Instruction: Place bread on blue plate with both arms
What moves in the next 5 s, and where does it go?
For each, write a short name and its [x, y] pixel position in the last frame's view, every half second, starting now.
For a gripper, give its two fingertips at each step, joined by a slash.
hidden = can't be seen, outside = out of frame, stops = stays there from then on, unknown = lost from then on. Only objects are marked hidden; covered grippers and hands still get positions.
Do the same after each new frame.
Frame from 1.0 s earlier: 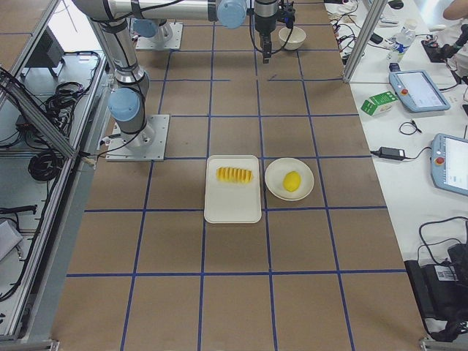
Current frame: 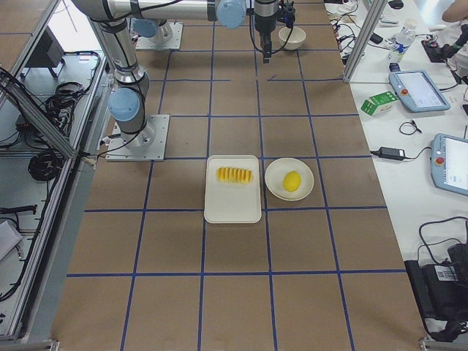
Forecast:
right gripper: [266, 64]/[266, 59] [266, 69]/[266, 65] [266, 75]/[266, 70] [260, 99]/[260, 93] [250, 142]/[250, 135] [243, 170]/[243, 162] [240, 184]/[240, 176] [239, 185]/[239, 177] [239, 183]/[239, 177] [240, 181]/[240, 175] [243, 178]/[243, 172]

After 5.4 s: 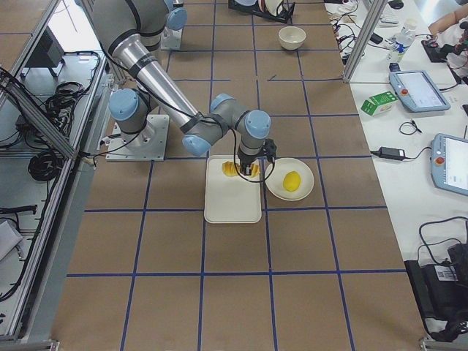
ridged yellow bread: [241, 170] [246, 163] [251, 157] [256, 149] [264, 135] [265, 121] [266, 108] [265, 91] [263, 72] [261, 71] [259, 71]
blue plate: [246, 0] hidden hidden hidden [277, 12] [268, 23] [258, 34] [256, 51] [258, 75] stops
right gripper: [246, 175]/[246, 170] [251, 168]/[251, 163] [256, 161]/[256, 155] [261, 153]/[261, 147] [268, 138]/[268, 133] [270, 125]/[270, 119] [271, 111]/[271, 106] [269, 94]/[269, 89] [266, 74]/[266, 70] stops
left gripper: outside outside outside outside outside outside [254, 31]/[254, 28] [254, 44]/[254, 41] [255, 66]/[255, 63] stops

